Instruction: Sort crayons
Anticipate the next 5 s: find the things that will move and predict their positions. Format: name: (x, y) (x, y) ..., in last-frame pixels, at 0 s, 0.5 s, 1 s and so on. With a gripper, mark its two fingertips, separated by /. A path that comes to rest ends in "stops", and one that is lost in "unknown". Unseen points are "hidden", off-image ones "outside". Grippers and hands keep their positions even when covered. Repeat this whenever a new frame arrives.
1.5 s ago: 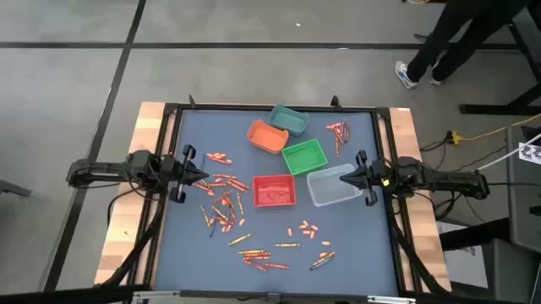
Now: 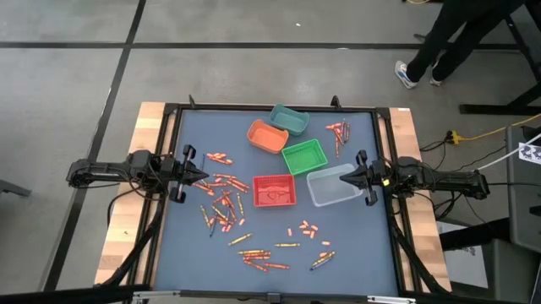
robot's left gripper: (209, 176)/(209, 176) (209, 176)/(209, 176) (209, 176)/(209, 176) (211, 162)/(211, 162) stops
robot's right gripper: (341, 179)/(341, 179) (343, 175)/(343, 175) (351, 147)/(352, 142) (359, 128)/(366, 123) (357, 114)/(367, 111) (351, 119)/(360, 118) (348, 122)/(357, 120) (343, 123)/(352, 121) (345, 126)/(354, 124) (348, 128)/(357, 125) (346, 131)/(355, 128)

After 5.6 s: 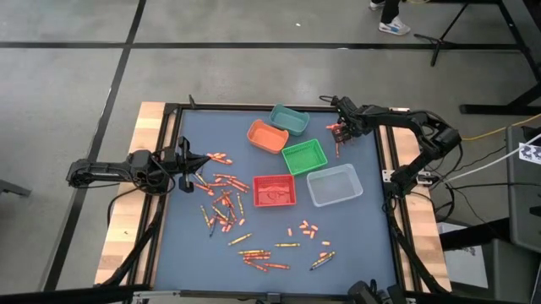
red crayon: (344, 132) (344, 132) (343, 133) (343, 133) (341, 132) (337, 132) (330, 130) (321, 126) (312, 122) (305, 114) (292, 106)
robot's right gripper: (348, 134)/(355, 131) (349, 134)/(353, 132) (350, 137)/(353, 135) (351, 138)/(353, 137) (351, 138)/(352, 137) (348, 132)/(349, 132) (329, 129)/(329, 129) (311, 127)/(312, 126) (310, 123)/(310, 123) (304, 113)/(305, 113) (292, 105)/(293, 105)

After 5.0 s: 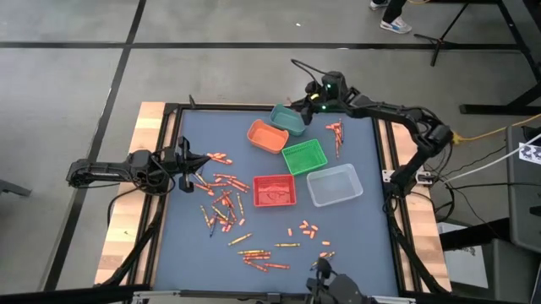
red crayon: (291, 106) (290, 110) (290, 122) stops
red crayon: (337, 148) (337, 148) (337, 148) (337, 148) (337, 148) (337, 148) (337, 148) (337, 148) (333, 148) (329, 148) (326, 148)
robot's right gripper: (292, 105)/(292, 105) (291, 109)/(291, 108) (292, 113)/(294, 109) (318, 117)/(322, 114) (338, 136)/(343, 133) (340, 134)/(344, 130) (341, 136)/(346, 133) (341, 139)/(345, 136) (343, 138)/(344, 137) (343, 132)/(343, 132) (322, 118)/(323, 118)

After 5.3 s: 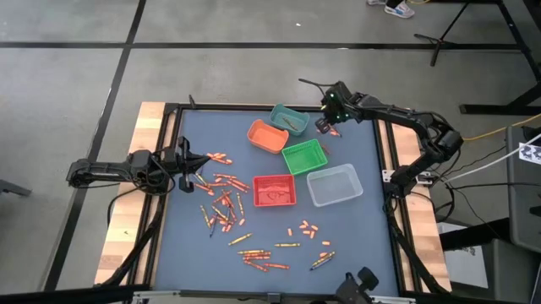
blue crayon: (336, 130) (336, 130) (336, 130) (336, 130) (336, 130) (337, 128) (339, 122) (327, 137) (316, 151) (309, 160) (304, 164)
robot's right gripper: (327, 116)/(327, 116) (332, 124)/(333, 123) (334, 125)/(338, 122) (334, 126)/(338, 123) (333, 128)/(337, 126) (335, 127)/(335, 127) (336, 120)/(336, 120) (315, 138)/(315, 137) (309, 151)/(309, 149) (309, 148)/(310, 144) (324, 134)/(326, 131)

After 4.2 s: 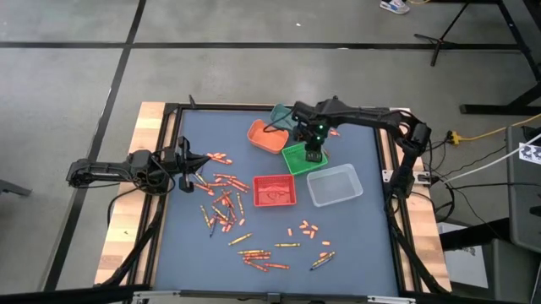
blue crayon: (311, 157) (307, 161) (303, 165) stops
orange crayon: (331, 132) (331, 132) (331, 132) (331, 132) (331, 132) (331, 132) (336, 127) (334, 149) (332, 164) (331, 175) (330, 183)
robot's left gripper: (211, 158)/(211, 158) (211, 158)/(211, 158) (211, 158)/(211, 158) (211, 158)/(211, 158) (211, 158)/(211, 158) (211, 158)/(211, 158) (211, 158)/(211, 158) (209, 152)/(209, 152) (208, 151)/(208, 151) (216, 145)/(216, 149) (233, 137)/(235, 142)
robot's right gripper: (307, 154)/(308, 151) (315, 147)/(316, 143) (328, 130)/(330, 127) (328, 127)/(330, 124) (330, 131)/(332, 128) (331, 130)/(331, 129) (336, 126)/(336, 126) (332, 143)/(332, 142) (332, 178)/(332, 177) (329, 182)/(329, 181) (329, 184)/(329, 178)

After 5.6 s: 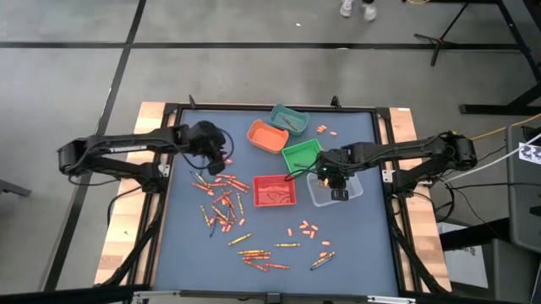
red crayon: (219, 160) (219, 160) (219, 160) (219, 160) hidden (273, 116) (284, 111) (285, 118) stops
robot's left gripper: (225, 150)/(226, 154) (224, 161)/(225, 164) (226, 163)/(226, 166) (226, 164)/(226, 165) (246, 152)/(246, 152) (285, 111)/(285, 112) (288, 108)/(288, 108) (287, 106)/(289, 109) (273, 120)/(274, 124) (242, 141)/(244, 144) (219, 157)/(222, 159)

